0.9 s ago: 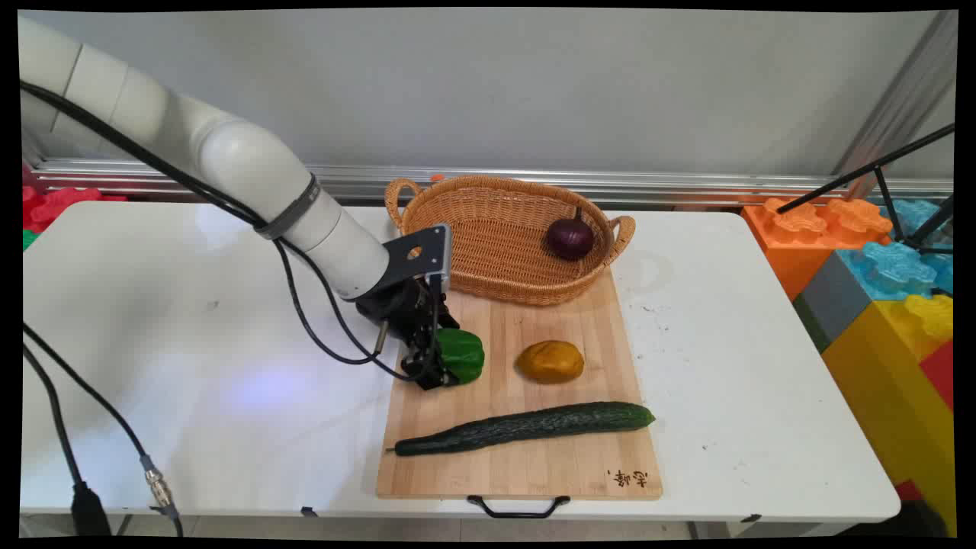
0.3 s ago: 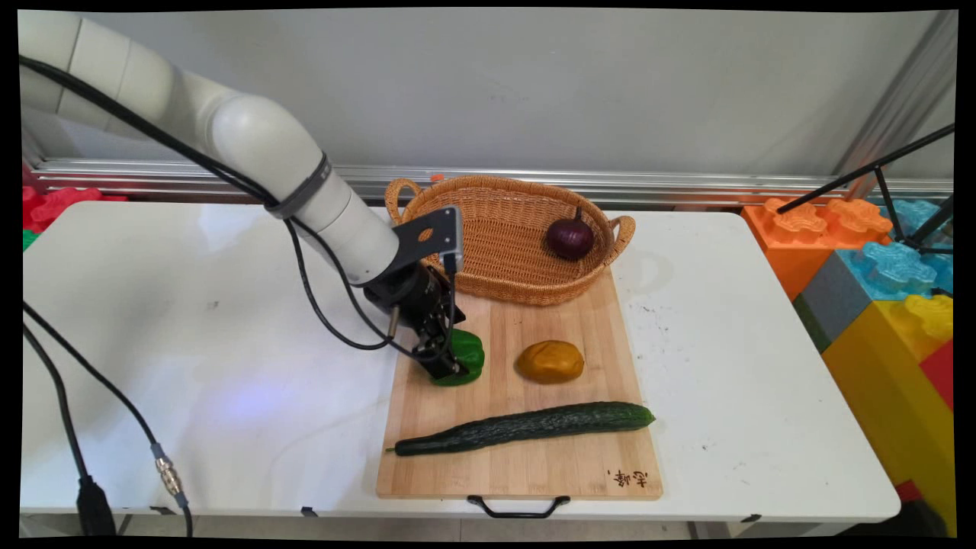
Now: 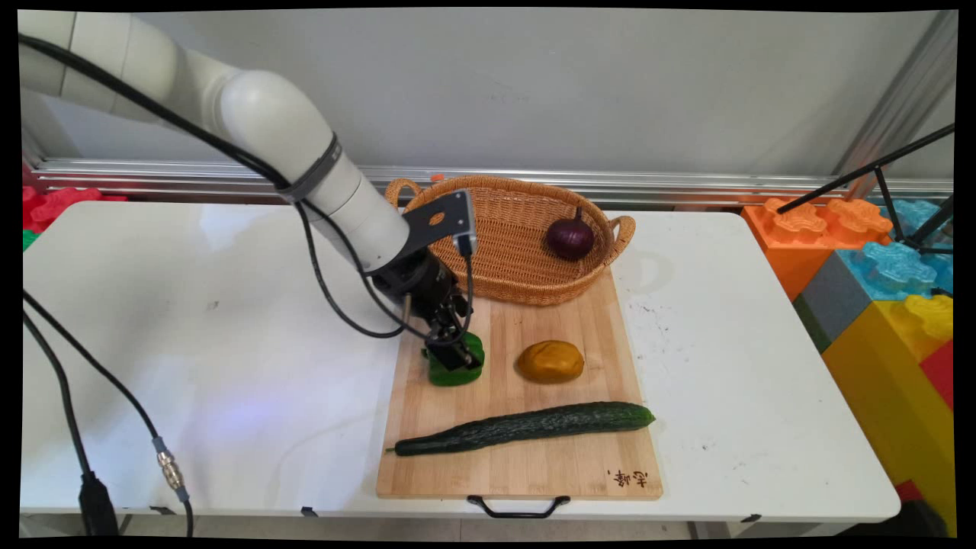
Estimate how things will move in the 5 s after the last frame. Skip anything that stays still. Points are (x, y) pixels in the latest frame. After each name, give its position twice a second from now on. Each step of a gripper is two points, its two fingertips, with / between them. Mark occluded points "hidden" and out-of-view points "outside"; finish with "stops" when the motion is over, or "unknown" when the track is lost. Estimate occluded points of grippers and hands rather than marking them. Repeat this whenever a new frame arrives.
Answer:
long green cucumber: (525, 425) (525, 425) (525, 425) (525, 425) (525, 425) (524, 425) (524, 422) (547, 388) (558, 313) (547, 215) (538, 207)
black robot gripper: (467, 363)/(468, 311) (492, 365)/(488, 311) (525, 398)/(512, 339) (528, 434)/(514, 372) (526, 456)/(514, 394) (521, 454)/(512, 408) (518, 439)/(513, 412) (535, 404)/(530, 378) (542, 327)/(538, 303) (531, 229)/(528, 208) (518, 219)/(518, 197)

